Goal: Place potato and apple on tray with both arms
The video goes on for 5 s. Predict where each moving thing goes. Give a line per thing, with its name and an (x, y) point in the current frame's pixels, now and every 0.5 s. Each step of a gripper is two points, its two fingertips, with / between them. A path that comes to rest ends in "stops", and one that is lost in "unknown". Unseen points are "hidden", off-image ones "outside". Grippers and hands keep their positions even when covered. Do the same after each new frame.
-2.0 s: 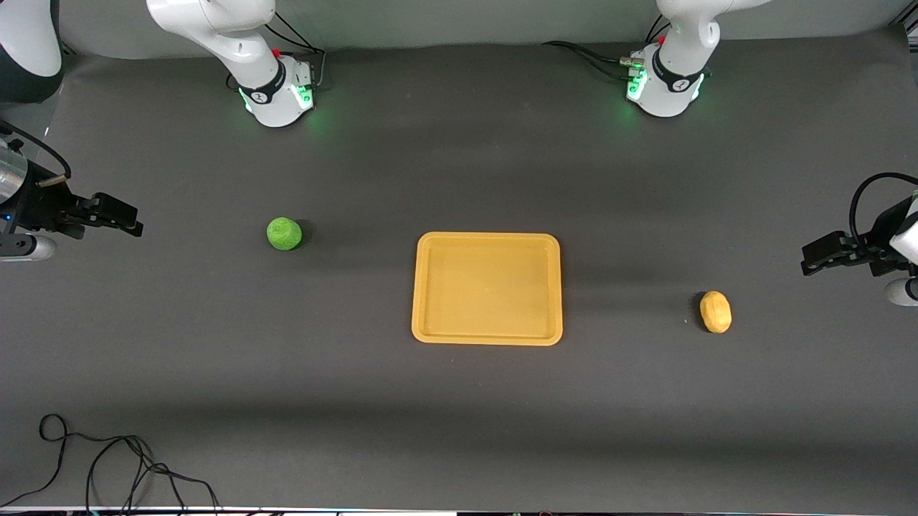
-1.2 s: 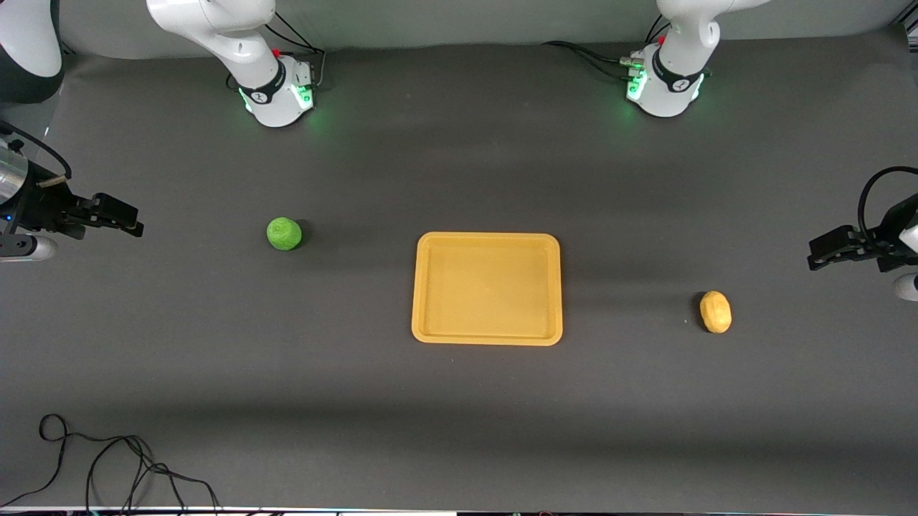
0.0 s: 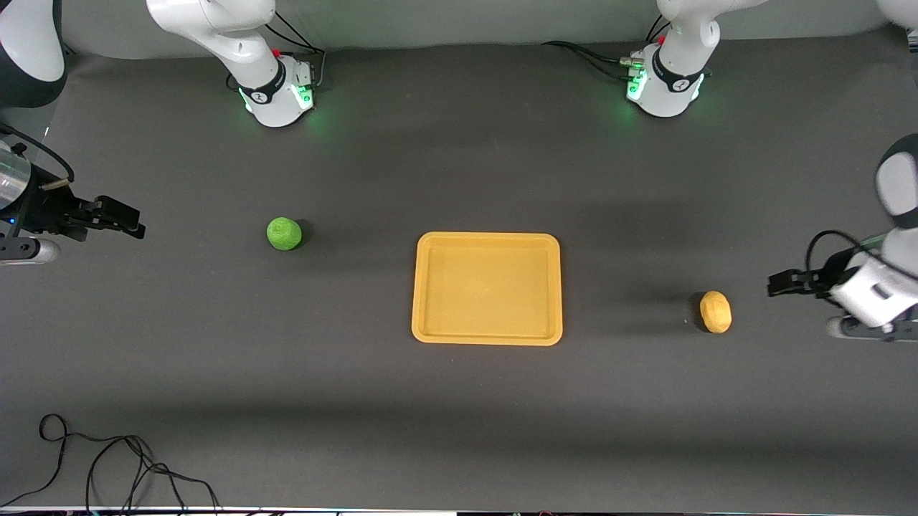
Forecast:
green apple: (284, 234) (284, 234) (284, 234) (284, 234) (284, 234) (284, 234) (284, 234) (284, 234) (284, 234) (282, 233) (252, 226)
yellow potato: (716, 311) (716, 311) (716, 311) (667, 301) (606, 288) (566, 282) (551, 283) (537, 285) stops
robot's left gripper: (770, 291)/(814, 293) (713, 315)/(751, 317) (699, 308)/(736, 309) (710, 312)/(733, 312) (609, 288)/(634, 288) (533, 281)/(555, 282) (524, 280)/(546, 280) (522, 280)/(550, 280) (578, 311)/(621, 306) (738, 283)/(795, 282) (787, 263)/(846, 261)
robot's right gripper: (88, 236)/(141, 234) (92, 239)/(144, 237) (93, 239)/(145, 237) (110, 240)/(162, 237) (163, 195)/(214, 192) (179, 164)/(226, 160) (209, 205)/(251, 202) (252, 242)/(290, 239) (264, 242)/(299, 239) (269, 238)/(295, 236) (229, 228)/(261, 226)

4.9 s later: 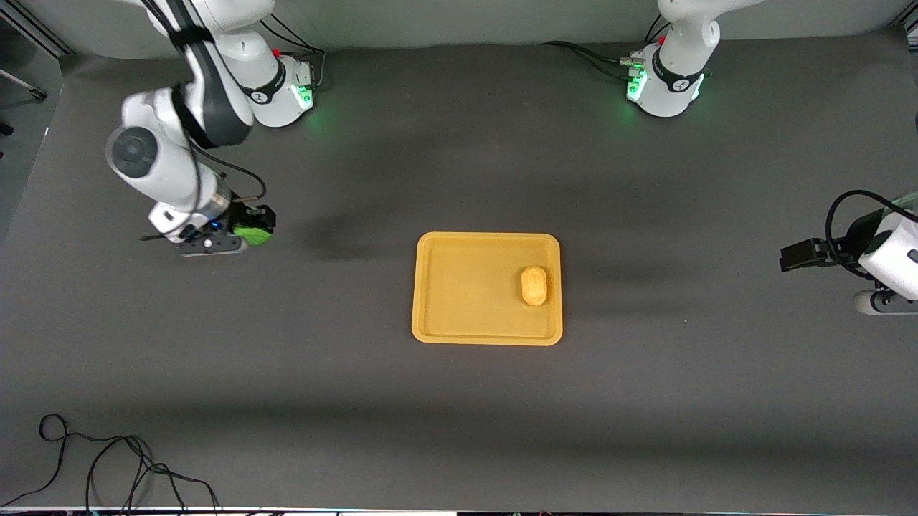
green apple: (254, 226) (242, 221) (343, 224) hidden (480, 294) stops
robot's left gripper: (785, 266)/(844, 265) (806, 250)/(866, 245) (804, 224)/(866, 223) (779, 216)/(838, 223) (790, 233)/(850, 239) (790, 225)/(851, 232) (791, 219)/(853, 227) (788, 224)/(848, 231) (791, 235)/(853, 243) stops
robot's right gripper: (240, 232)/(270, 230) (179, 215)/(218, 212) (327, 233)/(367, 236) (458, 230)/(493, 237) (474, 280)/(503, 286) (467, 292)/(495, 298) (462, 297)/(493, 304) (453, 274)/(495, 284) (394, 209)/(445, 222) (242, 208)/(298, 215) (94, 210)/(149, 211)

